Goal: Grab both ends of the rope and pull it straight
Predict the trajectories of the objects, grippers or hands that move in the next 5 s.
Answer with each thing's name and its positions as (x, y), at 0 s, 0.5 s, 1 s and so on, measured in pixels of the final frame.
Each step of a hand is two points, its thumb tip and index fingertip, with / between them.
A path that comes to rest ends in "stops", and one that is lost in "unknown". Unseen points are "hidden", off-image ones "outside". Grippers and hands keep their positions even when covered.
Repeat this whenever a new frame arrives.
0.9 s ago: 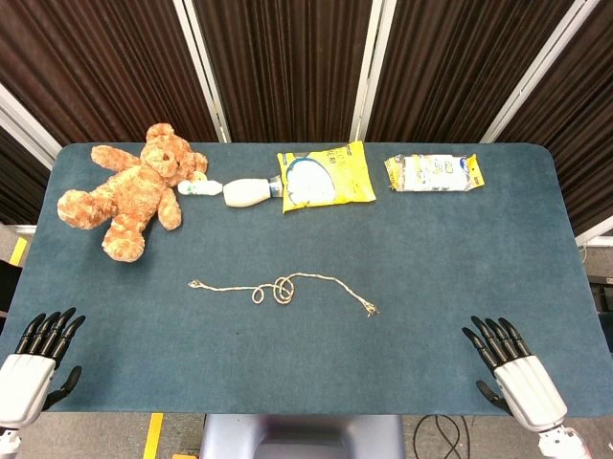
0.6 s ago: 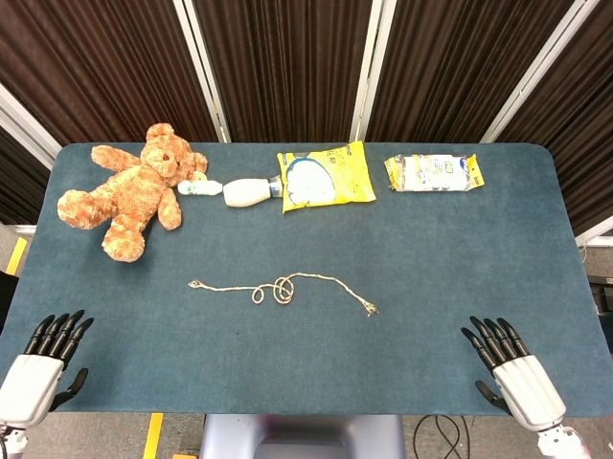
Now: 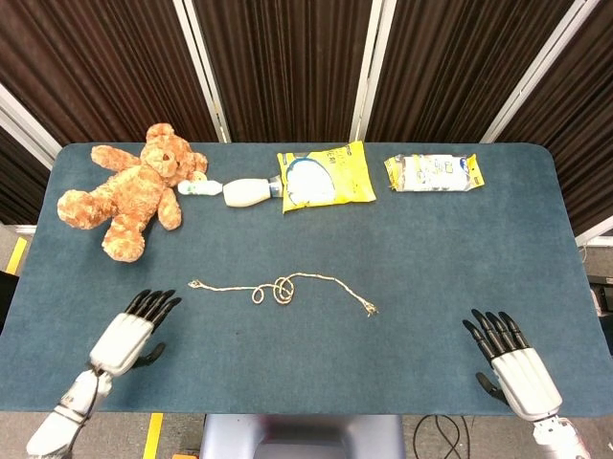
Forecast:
beige twisted rope: (284, 290) (284, 290) (284, 290) (284, 290) (284, 290) (284, 290) (282, 291) (274, 291) (269, 291) stops
left robot hand: (163, 344)/(180, 299) (197, 309)/(211, 281) (206, 297)/(213, 282) (206, 293)/(209, 285) (202, 290)/(204, 284) (202, 291)/(203, 286) (196, 298)/(198, 292) (181, 295)/(182, 290) (173, 292)/(174, 286) stops
right robot hand: (478, 374)/(464, 320) (478, 370)/(464, 317) (479, 370)/(465, 317) (481, 369)/(466, 316) (481, 368)/(466, 316) (478, 368)/(464, 316) (450, 356)/(434, 313) (394, 328)/(386, 302) (361, 317)/(354, 294) (366, 308)/(363, 291) (368, 306)/(364, 294)

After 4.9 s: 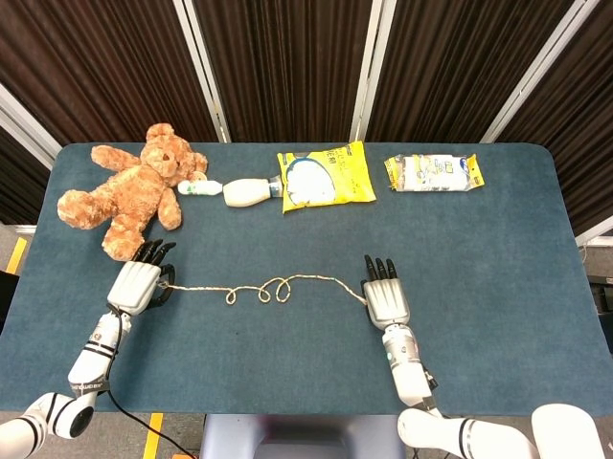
beige twisted rope: (267, 290) (267, 289) (273, 287) (283, 284) (300, 280) (308, 283) (313, 285) (316, 286) (319, 287) stops
left robot hand: (170, 289)/(171, 284) (170, 289)/(170, 283) (155, 285)/(156, 279) (140, 284)/(141, 278) (136, 290)/(137, 284) (137, 292)/(138, 286) (139, 294)/(140, 288) (143, 296)/(143, 290) (148, 296)/(149, 290) (150, 297)/(155, 269) (134, 301)/(139, 257)
right robot hand: (368, 306)/(364, 294) (367, 305)/(365, 296) (396, 290)/(394, 281) (430, 276)/(428, 268) (467, 273)/(466, 265) (482, 275)/(482, 267) (488, 277)/(488, 269) (492, 279)/(491, 271) (492, 281)/(491, 272) (496, 283)/(495, 255) (496, 289)/(494, 245)

